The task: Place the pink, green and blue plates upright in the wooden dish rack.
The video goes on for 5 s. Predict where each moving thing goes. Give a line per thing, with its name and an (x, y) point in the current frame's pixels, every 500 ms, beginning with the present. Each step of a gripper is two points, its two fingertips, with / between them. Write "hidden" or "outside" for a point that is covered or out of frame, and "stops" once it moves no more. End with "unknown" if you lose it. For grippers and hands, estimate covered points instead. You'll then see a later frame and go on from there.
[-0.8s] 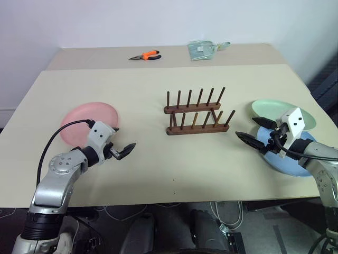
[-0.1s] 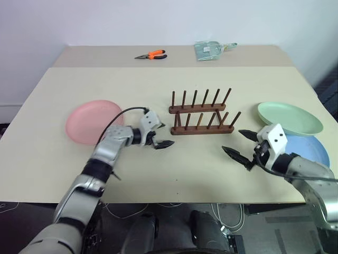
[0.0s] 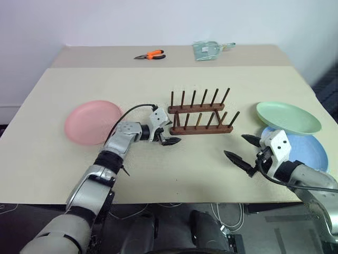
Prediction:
wooden dish rack: (202, 114) (204, 122) (202, 129) (201, 122) (198, 113) (200, 112) (202, 113) (199, 112) stops
pink plate: (93, 123) (93, 123) (93, 124) (93, 124) (91, 124) (93, 122) (121, 97) (166, 67) (198, 56) (220, 61) (228, 80)
left gripper: (172, 122)/(182, 139) (177, 137)/(184, 146) (169, 153)/(172, 161) (174, 149)/(176, 152) (144, 124)/(157, 129) (96, 121)/(106, 126) (96, 100)/(98, 102) (133, 62)/(135, 62) (117, 55)/(127, 49) (138, 103)/(150, 108) (171, 138)/(180, 153)
right gripper: (241, 135)/(223, 151) (250, 143)/(231, 159) (236, 158)/(229, 165) (227, 145)/(225, 148) (218, 132)/(209, 144) (205, 127)/(194, 147) (198, 108)/(187, 133) (190, 92)/(182, 114) (195, 86)/(192, 94) (220, 76)/(217, 78) (231, 80)/(228, 81)

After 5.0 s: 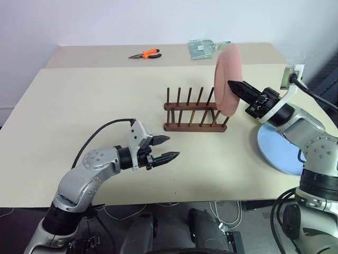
pink plate: (228, 80) (244, 98) stops
green plate: (283, 115) (288, 116) (286, 115) (300, 78) (260, 56) (222, 72) (207, 90) (205, 95) stops
blue plate: (290, 149) (294, 151) (292, 150) (291, 148) (293, 148) (291, 148) (292, 148) (293, 149) (296, 144) (315, 79) (247, 25)
left gripper: (171, 138)/(180, 153) (175, 141)/(184, 157) (177, 142)/(185, 158) (177, 142)/(185, 158) (175, 141)/(184, 157) (174, 142)/(183, 157) (174, 141)/(183, 157) (176, 142)/(185, 158) (178, 143)/(186, 159) (178, 142)/(187, 159) (160, 135)/(169, 149)
right gripper: (231, 80)/(228, 81) (298, 57)/(274, 61) (287, 109)/(278, 112) (296, 93)/(292, 95) (261, 60)/(257, 61) (225, 68)/(222, 69) (232, 66)/(214, 68) (302, 101)/(278, 105) (292, 125)/(279, 128) (299, 79)/(294, 81) (251, 9)/(246, 10)

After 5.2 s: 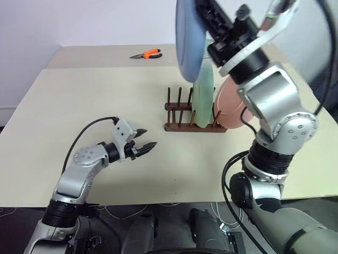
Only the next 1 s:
blue plate: (191, 30) (174, 75) (175, 93)
left gripper: (147, 130)/(157, 142) (136, 128)/(147, 139) (138, 129)/(149, 141)
right gripper: (201, 0)/(196, 0) (177, 47)/(173, 48) (194, 33)/(183, 32)

